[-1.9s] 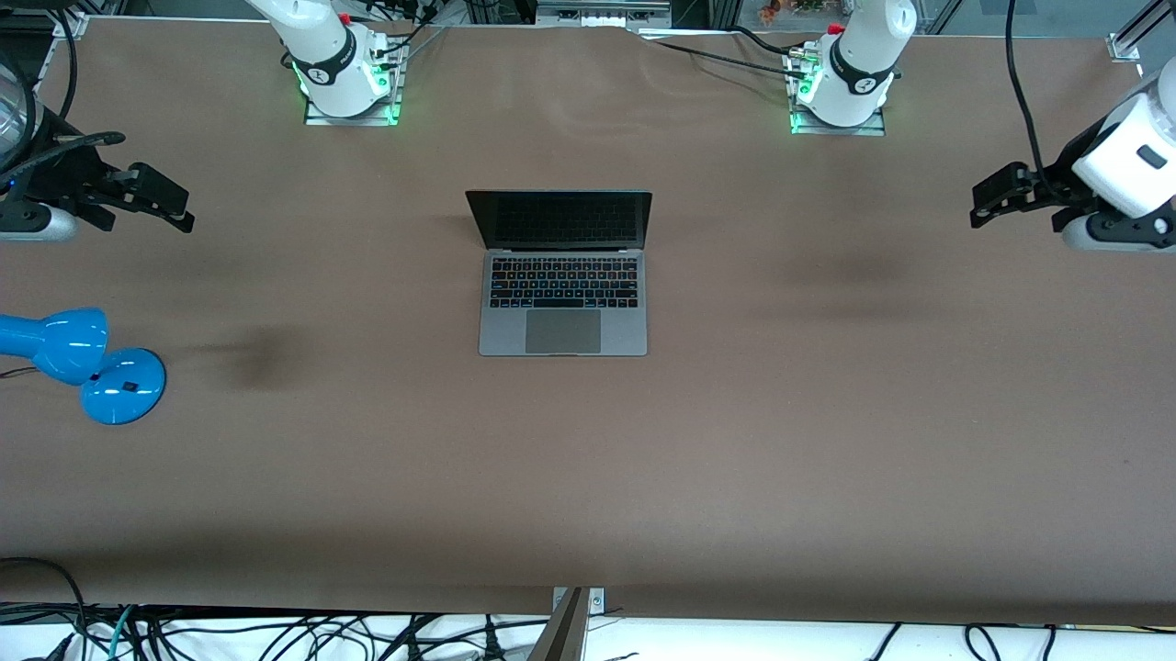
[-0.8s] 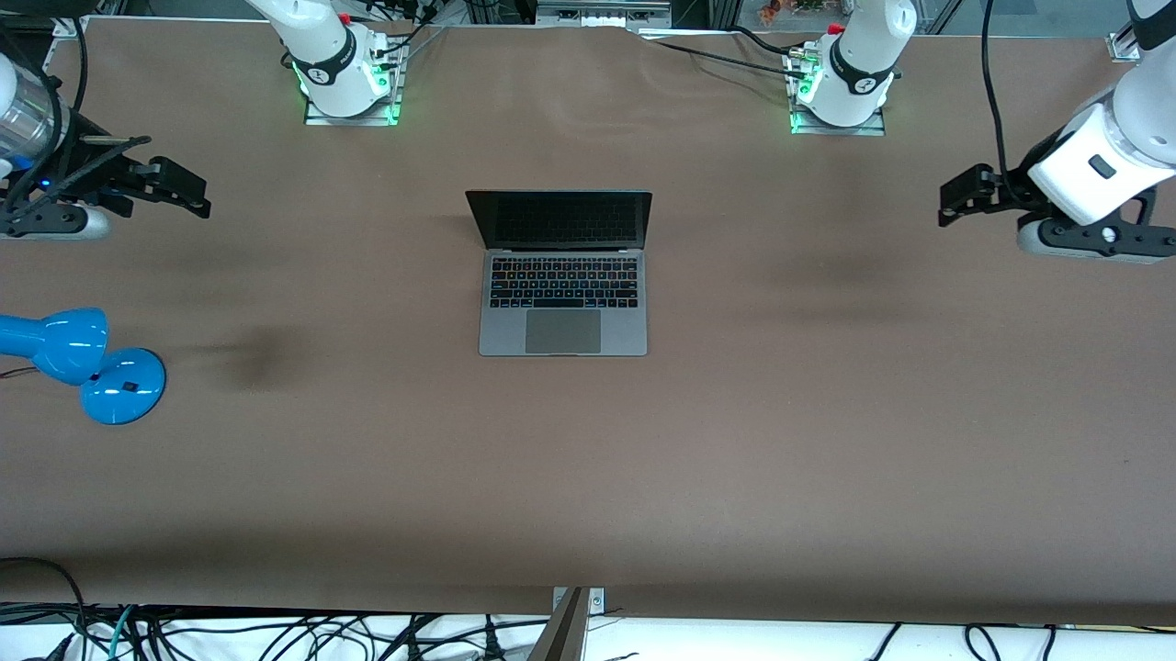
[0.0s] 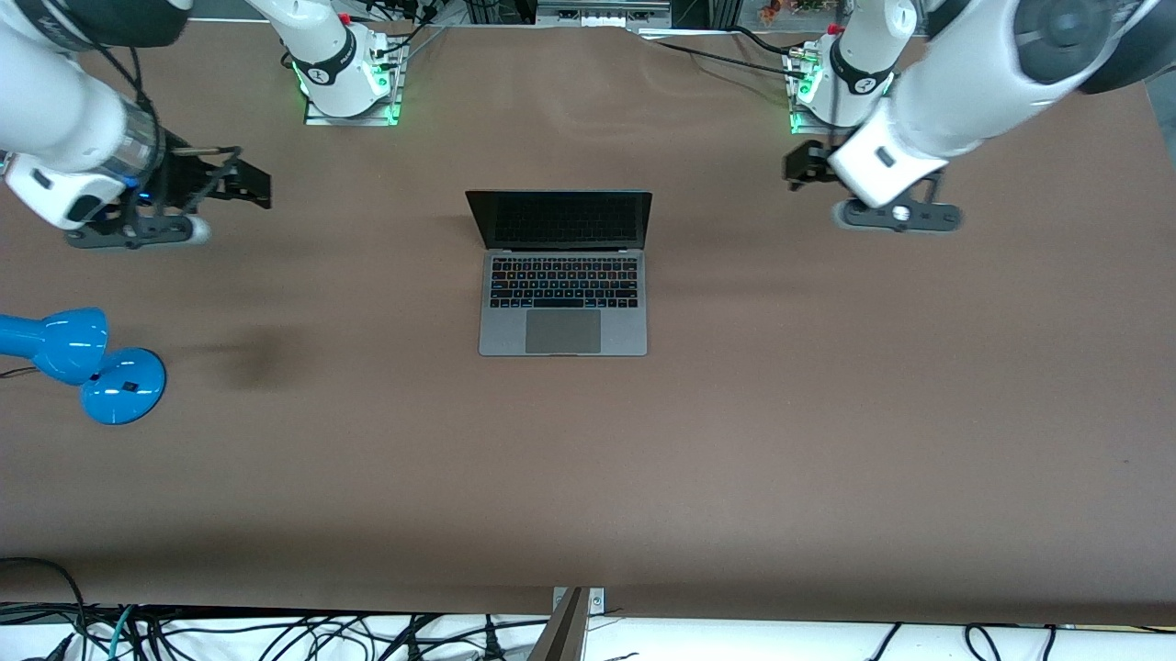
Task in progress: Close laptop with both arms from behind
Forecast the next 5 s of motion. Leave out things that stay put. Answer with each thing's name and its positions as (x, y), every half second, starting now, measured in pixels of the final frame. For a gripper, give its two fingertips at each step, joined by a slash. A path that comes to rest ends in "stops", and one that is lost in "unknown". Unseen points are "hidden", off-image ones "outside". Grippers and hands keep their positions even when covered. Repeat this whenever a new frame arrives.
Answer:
grey laptop: (562, 272) (562, 272) (562, 272) (562, 272) (562, 272) (562, 273) (562, 279) (562, 287) (562, 294) stops
robot's left gripper: (792, 183)/(858, 187) (727, 169)/(785, 171) (697, 148)/(713, 148) (671, 141)/(671, 140) (633, 157)/(633, 157) (637, 182)/(637, 181) (636, 194)/(636, 194) (639, 210)/(639, 210) (644, 231)/(644, 231) (645, 237)/(645, 236) (644, 245)/(645, 245)
robot's right gripper: (200, 207)/(268, 202) (309, 200)/(372, 186) (402, 165)/(434, 160) (460, 139)/(465, 139) (478, 138)/(478, 138) (488, 159)/(489, 159) (492, 170)/(493, 170) (495, 189)/(495, 189) (499, 216)/(500, 216) (483, 239)/(484, 239) (477, 252)/(478, 252)

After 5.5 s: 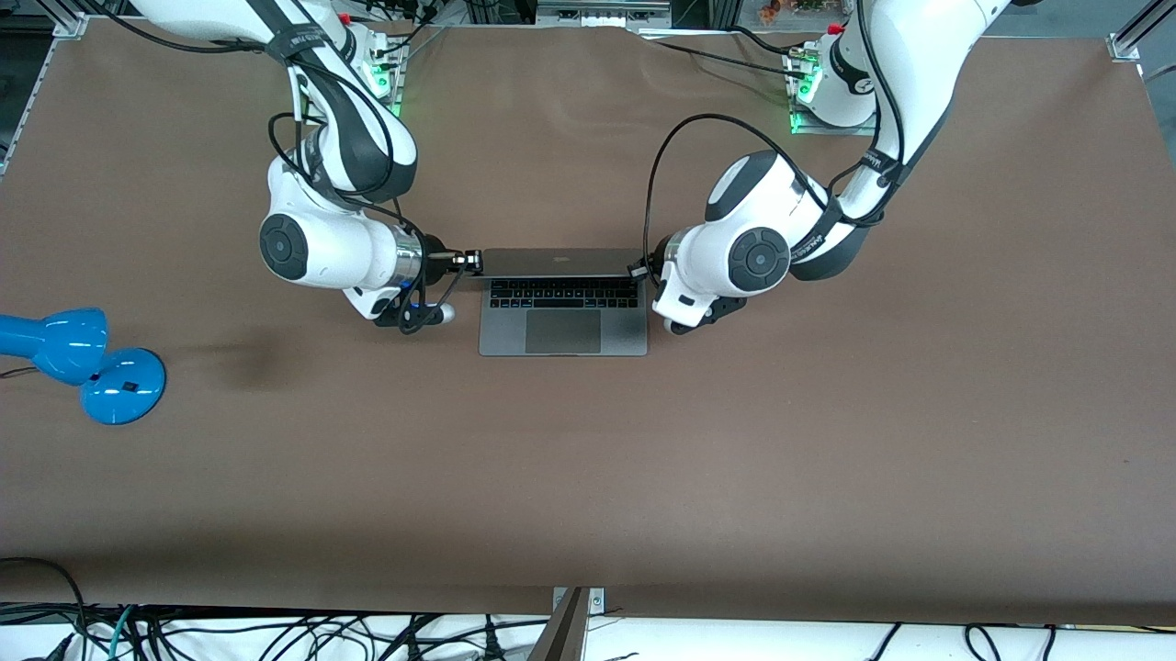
robot's left gripper: (647, 259)/(647, 259) (647, 275)/(648, 275) (645, 288)/(646, 288) (642, 304)/(643, 304) (641, 319)/(642, 319) (641, 326)/(642, 326) (641, 330)/(641, 330) (641, 345)/(656, 336) (656, 349)/(702, 334) (711, 310)/(766, 301) (789, 256)/(855, 254)
robot's right gripper: (478, 266)/(478, 266) (483, 280)/(483, 280) (484, 298)/(485, 298) (490, 316)/(491, 316) (492, 329)/(492, 329) (497, 337)/(497, 337) (499, 341)/(499, 341) (496, 348)/(502, 348) (428, 341)/(469, 336) (303, 306)/(361, 304) (187, 254)/(258, 259)

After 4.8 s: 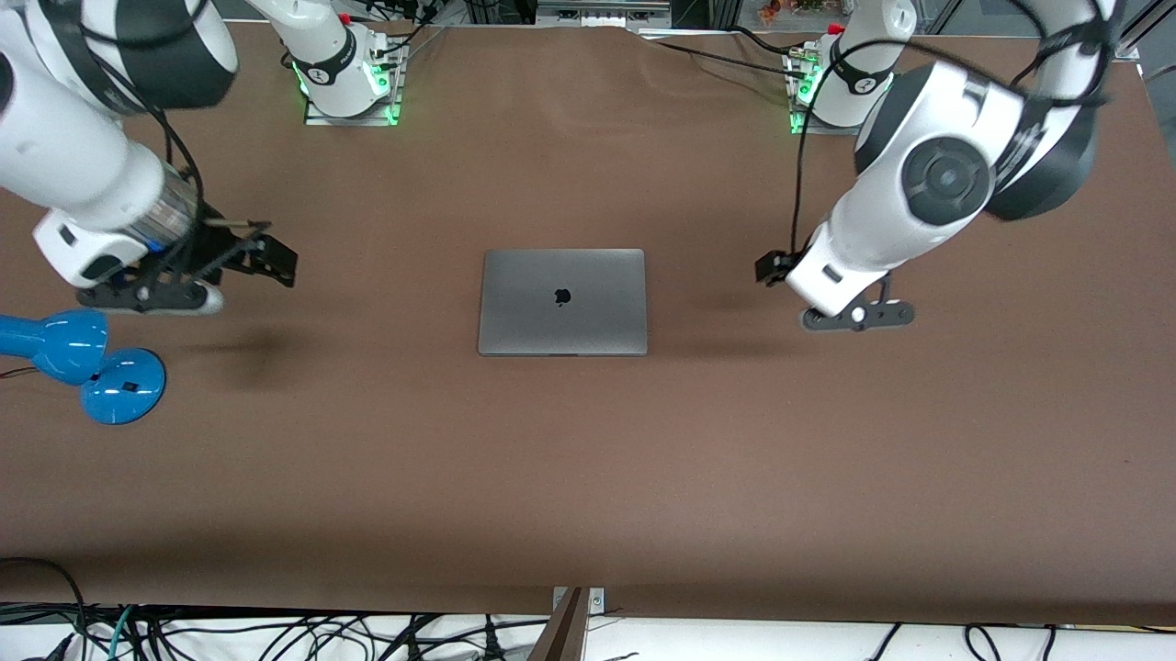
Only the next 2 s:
robot's left gripper: (768, 280)/(830, 276) (824, 233)/(893, 236) (857, 215)/(929, 222) (852, 205)/(922, 212) (855, 204)/(924, 212)
robot's right gripper: (221, 279)/(289, 281) (141, 225)/(214, 231) (125, 193)/(199, 199) (125, 173)/(200, 179) (139, 176)/(211, 181)

